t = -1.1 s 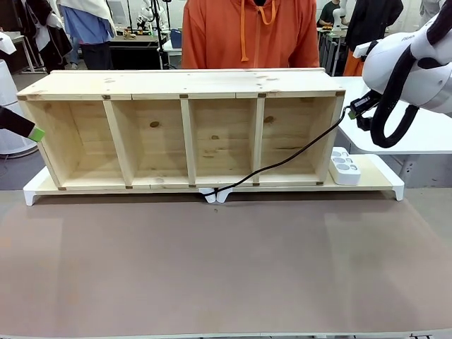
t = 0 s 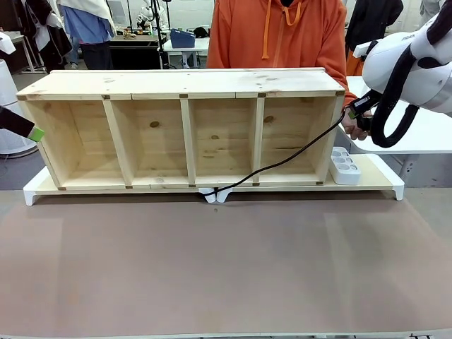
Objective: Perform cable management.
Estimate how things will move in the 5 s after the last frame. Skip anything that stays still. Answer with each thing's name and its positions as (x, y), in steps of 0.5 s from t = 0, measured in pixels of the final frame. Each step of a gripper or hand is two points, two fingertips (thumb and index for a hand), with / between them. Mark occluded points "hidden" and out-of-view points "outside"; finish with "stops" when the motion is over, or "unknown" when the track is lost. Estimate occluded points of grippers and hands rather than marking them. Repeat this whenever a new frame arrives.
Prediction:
black power cable with plug: (299, 152) (300, 153) (301, 159) (301, 160) (301, 160) (299, 169) (294, 200) (301, 184) (321, 192) (332, 204) (306, 215)
human hand: (370, 115)/(364, 136) (371, 116)/(368, 134) (371, 117)/(368, 136) (369, 124)/(368, 140) (369, 126)/(368, 142) (366, 126)/(367, 140) (361, 129)/(365, 137) (395, 132)/(396, 140) (424, 138)/(431, 147) (440, 129)/(444, 138) (409, 118)/(417, 128)
robot's right gripper: (356, 115)/(352, 116) (356, 115)/(352, 116) (360, 114)/(347, 119) (367, 112)/(344, 121) stops

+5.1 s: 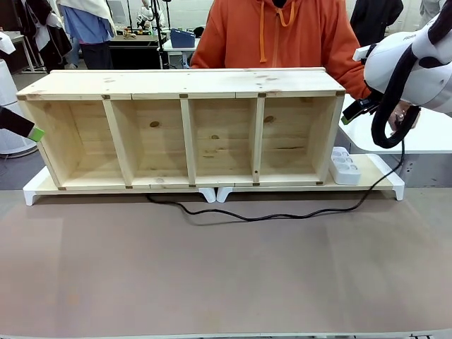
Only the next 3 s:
black power cable with plug: (300, 217) (279, 214) stops
human hand: (403, 116)/(411, 126) (360, 124)/(366, 126) (340, 149)/(352, 154) (336, 144)/(345, 149) (335, 149)/(345, 156) (337, 148)/(351, 154) (343, 138)/(350, 135)

